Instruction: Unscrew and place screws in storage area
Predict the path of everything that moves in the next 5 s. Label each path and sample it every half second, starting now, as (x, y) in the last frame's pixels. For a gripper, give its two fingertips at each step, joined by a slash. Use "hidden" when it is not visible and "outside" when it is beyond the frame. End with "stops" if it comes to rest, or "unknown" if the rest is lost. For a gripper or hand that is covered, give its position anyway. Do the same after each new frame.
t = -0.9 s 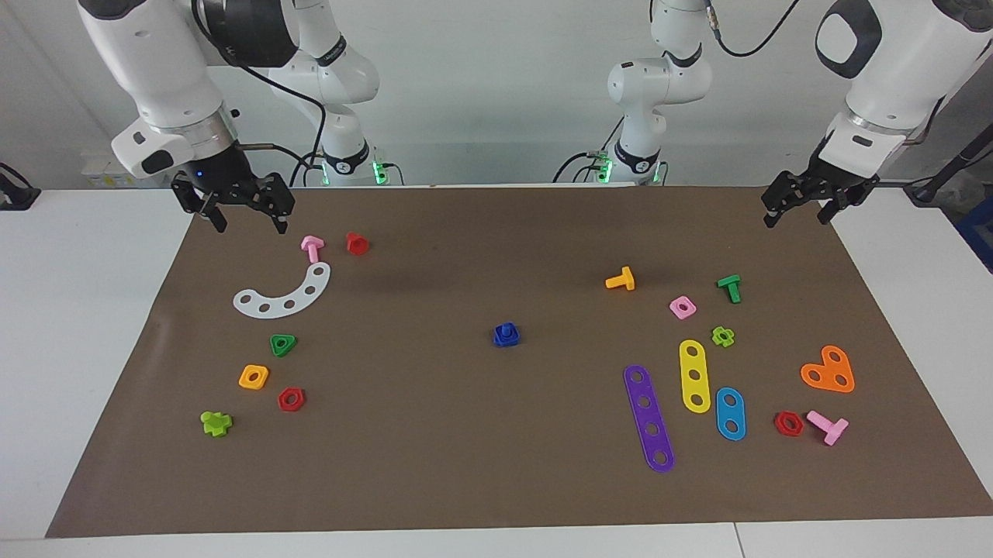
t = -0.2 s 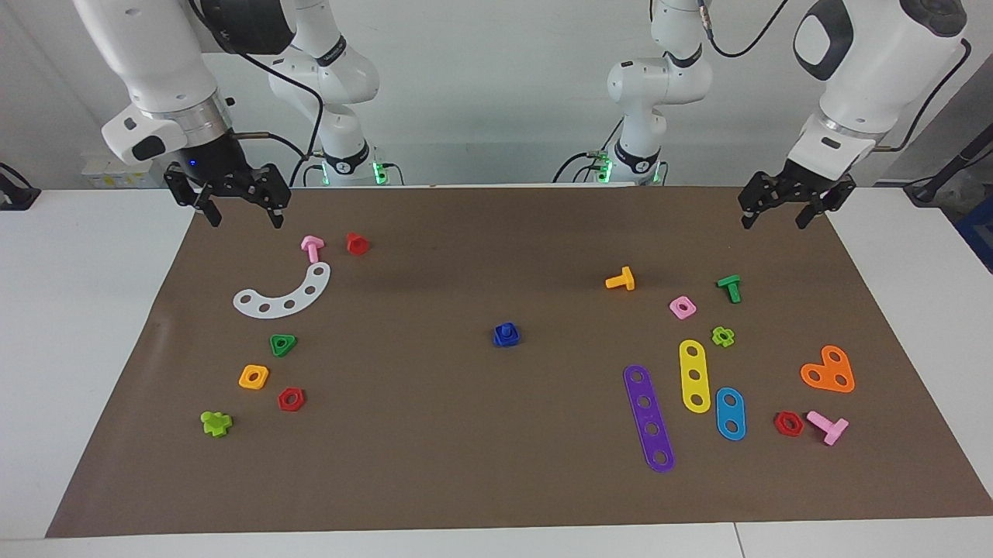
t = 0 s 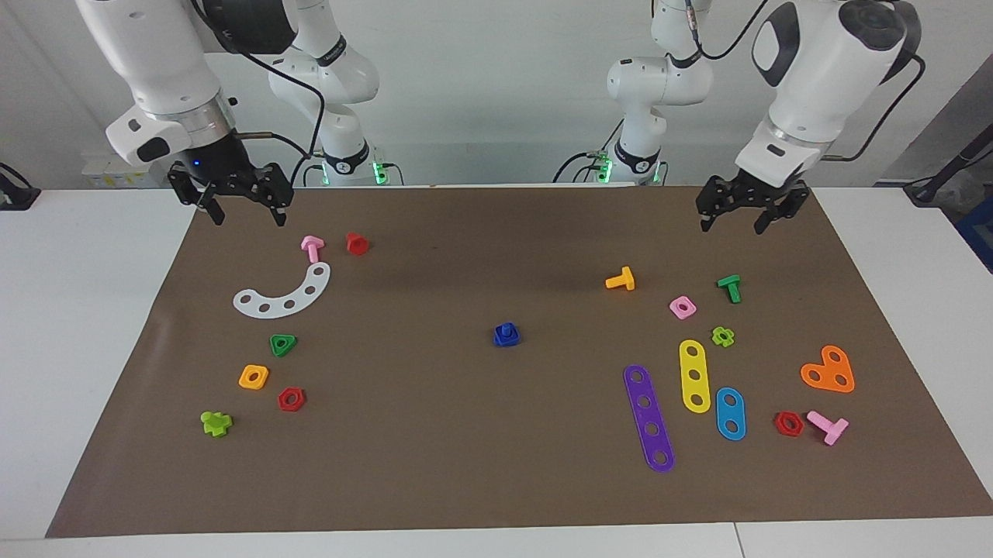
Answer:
blue square nut: (506, 332) (506, 332) (506, 332) (506, 332) (506, 332) (507, 331) (519, 328) (580, 334) (641, 338) stops
robot's left gripper: (709, 228)/(758, 229) (592, 280)/(636, 276) (511, 323)/(550, 315) (495, 343)/(531, 335) (489, 337)/(519, 331) (496, 336)/(515, 332) (500, 326)/(520, 321) (577, 340)/(598, 334) (630, 337)/(651, 338) (629, 329)/(651, 332) (639, 323)/(681, 328)
robot's right gripper: (222, 220)/(279, 222) (224, 223)/(281, 225) (218, 223)/(275, 225) (216, 217)/(273, 220) (213, 217)/(270, 220) (213, 217)/(269, 220) (212, 217)/(268, 220) (211, 218)/(267, 220) (281, 248)/(333, 249) (400, 296)/(447, 295) (458, 319)/(502, 318)

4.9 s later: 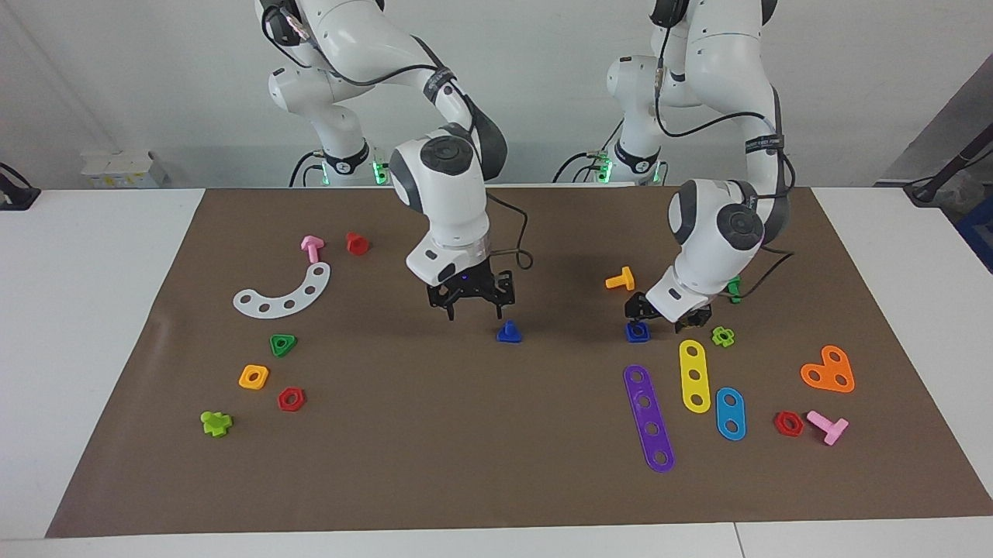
blue triangle-head screw: (509, 333) (509, 333) (509, 333) (509, 333) (508, 334) (482, 340) (400, 343) (348, 347) (330, 349) stops
robot's left gripper: (634, 324)/(676, 329) (708, 297)/(750, 298) (751, 247)/(799, 246) (771, 215)/(822, 213) (772, 213)/(823, 211) (772, 213)/(823, 211) (772, 213)/(824, 211) (793, 210)/(843, 208) (814, 205)/(869, 202) (815, 212)/(872, 211) (805, 215)/(861, 214)
robot's right gripper: (453, 317)/(497, 315) (489, 329)/(527, 328) (492, 326)/(522, 325) (500, 329)/(520, 328) (503, 331)/(516, 330) (478, 336)/(487, 336) (385, 339)/(394, 340) (327, 345)/(336, 346) (305, 342)/(337, 346) (259, 295)/(310, 302) (233, 237)/(289, 244)

